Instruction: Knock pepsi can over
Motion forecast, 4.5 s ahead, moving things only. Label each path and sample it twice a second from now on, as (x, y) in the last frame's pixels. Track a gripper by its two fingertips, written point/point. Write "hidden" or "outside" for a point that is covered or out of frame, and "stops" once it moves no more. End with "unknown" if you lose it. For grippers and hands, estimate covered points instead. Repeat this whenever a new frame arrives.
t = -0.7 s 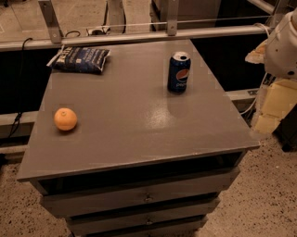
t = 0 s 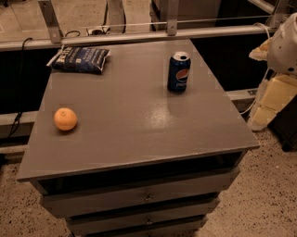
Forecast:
blue pepsi can: (179, 73) (179, 73) (179, 73) (179, 73) (179, 73) (177, 73) (171, 73) (155, 81) (138, 89) (139, 89)
robot gripper: (253, 127)/(251, 56) (238, 111)/(242, 53) (222, 96)/(233, 50) (206, 86)/(221, 50) (189, 88)/(204, 55) (176, 89)/(188, 54) (163, 87)/(174, 50) (160, 86)/(169, 49) (157, 85)/(164, 47) (166, 83)/(175, 46)

